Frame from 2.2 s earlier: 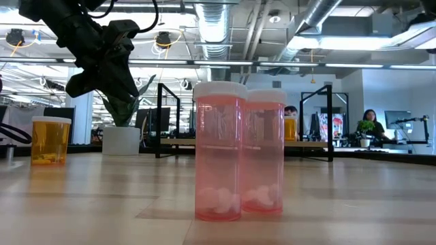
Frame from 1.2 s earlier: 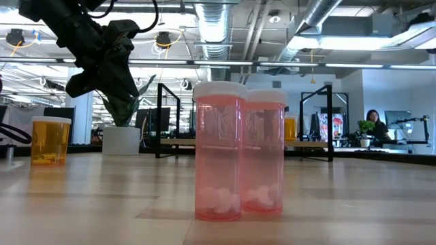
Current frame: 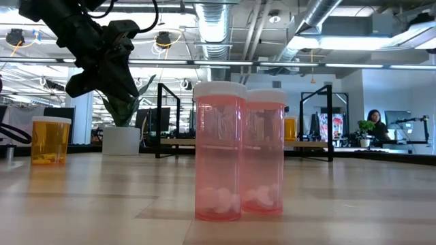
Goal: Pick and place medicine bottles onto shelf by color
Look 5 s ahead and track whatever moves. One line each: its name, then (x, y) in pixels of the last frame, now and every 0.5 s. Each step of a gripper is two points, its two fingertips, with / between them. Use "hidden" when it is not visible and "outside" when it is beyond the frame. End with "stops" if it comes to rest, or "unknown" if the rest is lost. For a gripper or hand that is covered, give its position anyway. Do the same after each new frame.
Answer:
robot's right gripper: outside outside (298, 119)/(306, 119) (263, 118)/(272, 120) (260, 120)/(269, 121) (260, 120)/(268, 121) (256, 118)/(264, 120) (256, 118)/(264, 120) (257, 119)/(266, 120) (254, 123)/(263, 125) (257, 123)/(266, 124)

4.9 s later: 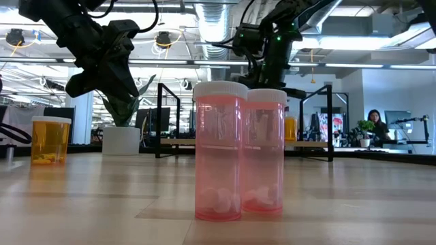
robot's left gripper: (132, 100)/(136, 96) (132, 100)/(136, 96) (132, 100)/(136, 96) (132, 100)/(136, 96) (132, 100)/(136, 96) (132, 100)/(136, 96) (132, 100)/(136, 96) (132, 100)/(136, 96) (132, 100)/(136, 96) (132, 100)/(136, 96) (128, 94)/(131, 89)
robot's right gripper: (256, 123)/(265, 124) (257, 123)/(266, 125) (254, 123)/(267, 125) (258, 115)/(274, 118) (278, 71)/(289, 79) (293, 54)/(299, 67) (308, 47)/(309, 60) (321, 57)/(320, 70) (323, 65)/(322, 77) (326, 88)/(326, 98) (331, 105)/(331, 113)

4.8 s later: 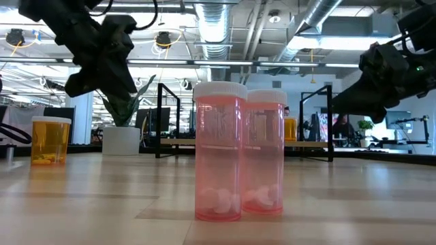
robot's left gripper: (131, 98)/(135, 94) (131, 85)/(133, 79) (150, 65)/(153, 59) (136, 81)/(143, 78) (114, 87)/(124, 86) (86, 87)/(97, 89) (50, 78)/(63, 81) (53, 78)/(70, 80) (55, 78)/(77, 79) (66, 78)/(79, 79) (63, 81)/(78, 82)
robot's right gripper: (330, 101)/(330, 109) (331, 105)/(331, 113) (332, 107)/(332, 115) (332, 108)/(332, 115) (333, 110)/(334, 117) (334, 112)/(334, 119) stops

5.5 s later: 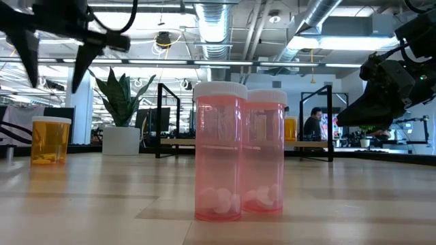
amber pill bottle with white cap: (50, 141) (56, 145) (62, 148) (64, 149) (66, 149) (67, 148) (67, 148) (67, 149) (67, 149) (67, 149) (72, 148)
robot's left gripper: (40, 87)/(72, 92) (29, 113)/(68, 114) (28, 128)/(67, 127) (60, 129)/(92, 125) (67, 134)/(95, 125) (66, 139)/(98, 129) (65, 134)/(103, 125) (74, 124)/(108, 132) (67, 150)/(80, 166) (75, 154)/(85, 166) (83, 153)/(93, 160)

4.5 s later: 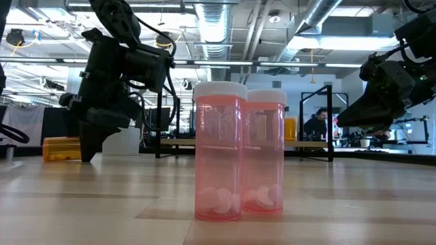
amber pill bottle with white cap: (67, 149) (72, 148) (125, 139) (191, 118) (223, 122) (242, 133) (255, 140) (257, 142) (256, 144) stops
robot's left gripper: (75, 154)/(85, 166) (83, 153)/(93, 160) (131, 142)/(143, 146) (197, 114)/(208, 114) (229, 110)/(242, 108) (246, 126)/(260, 123) (264, 127)/(278, 123) (260, 135)/(274, 132) (254, 142)/(270, 137) (251, 144)/(276, 136) (245, 112)/(274, 103)

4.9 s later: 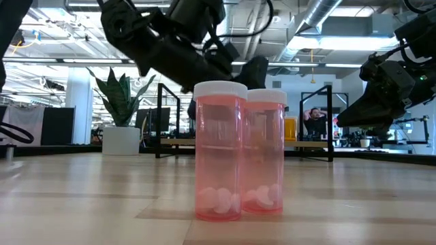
robot's left gripper: (245, 120)/(274, 110) (247, 100)/(277, 89) (224, 116)/(259, 102) (229, 133)/(266, 118) (225, 138)/(263, 124) (229, 137)/(259, 126) (242, 149)/(266, 141) (242, 152)/(263, 146) (251, 149)/(261, 147) (262, 146)/(271, 142) (262, 143)/(269, 139)

